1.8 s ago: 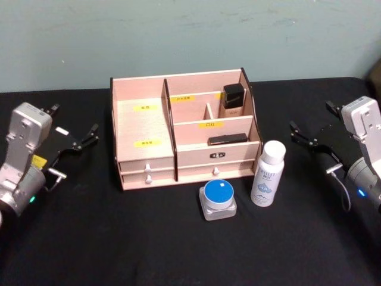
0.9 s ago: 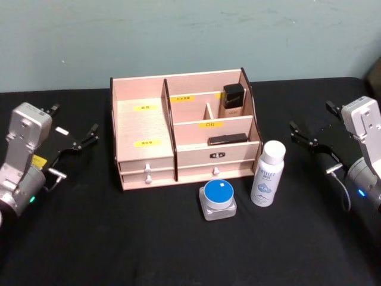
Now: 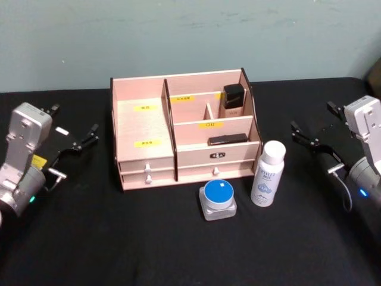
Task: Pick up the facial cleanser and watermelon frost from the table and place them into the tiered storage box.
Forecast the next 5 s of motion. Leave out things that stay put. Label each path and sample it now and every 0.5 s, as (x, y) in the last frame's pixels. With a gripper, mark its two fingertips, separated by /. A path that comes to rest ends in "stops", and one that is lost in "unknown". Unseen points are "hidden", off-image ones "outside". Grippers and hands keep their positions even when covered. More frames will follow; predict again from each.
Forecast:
robot's right gripper: (295, 124)/(330, 105) (300, 115)/(336, 94) (305, 116)/(343, 89) (294, 162)/(325, 131) (284, 193)/(311, 166) (270, 198)/(296, 171) (262, 189)/(287, 162) (254, 182)/(279, 156) (248, 177)/(274, 152) (249, 177)/(274, 152) (254, 172)/(269, 157)

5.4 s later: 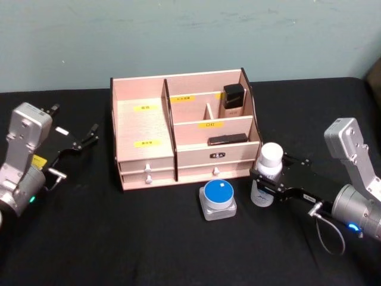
white cleanser bottle: (266, 175) (268, 156) (248, 121) (213, 98) (196, 83) (194, 82) (194, 87) (194, 92) (190, 96) (185, 100) (186, 101)
robot's right gripper: (254, 171)/(269, 157) (258, 154)/(273, 139) (233, 118)/(250, 101) (197, 94)/(214, 77) (180, 79)/(197, 64) (179, 79)/(196, 64) (177, 81)/(194, 67) (181, 89)/(197, 76) (177, 93)/(193, 80) (173, 97)/(188, 84) (174, 97)/(189, 85)

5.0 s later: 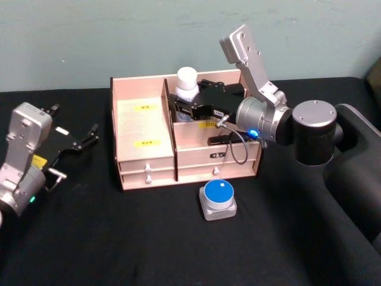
robot's right gripper: (174, 97)/(189, 85) (170, 100)/(193, 82) (173, 101)/(198, 77) (194, 116)/(218, 86) (216, 170)/(238, 133) (229, 209)/(250, 174) (228, 214)/(248, 182) (218, 212)/(238, 181) (214, 207)/(233, 176) (208, 205)/(228, 176) (207, 207)/(226, 178)

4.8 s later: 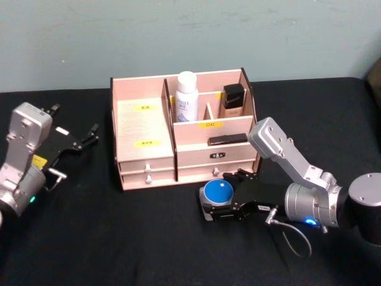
clear jar with blue lid: (218, 200) (218, 200) (218, 200) (217, 199) (215, 192) (193, 179) (170, 165) (157, 151) (152, 135) (148, 128) (145, 127)
robot's right gripper: (207, 207)/(226, 177) (208, 208)/(227, 178) (209, 206)/(226, 180) (210, 203)/(224, 182) (209, 196)/(223, 174) (193, 178)/(207, 154) (163, 168)/(177, 142) (147, 155)/(162, 131) (143, 137)/(160, 115) (142, 126)/(159, 106) (136, 129)/(153, 109)

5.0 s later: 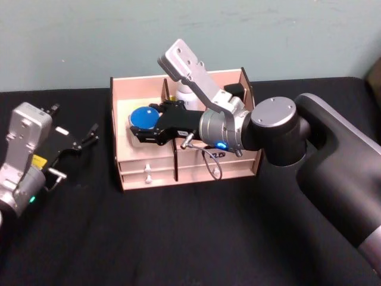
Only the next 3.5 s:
robot's right gripper: (136, 129)/(153, 109) (138, 130)/(155, 110) (136, 126)/(160, 98) (141, 110)/(166, 80) (195, 72)/(228, 45) (266, 56)/(303, 35) (281, 76)/(316, 58) (281, 76)/(316, 57)

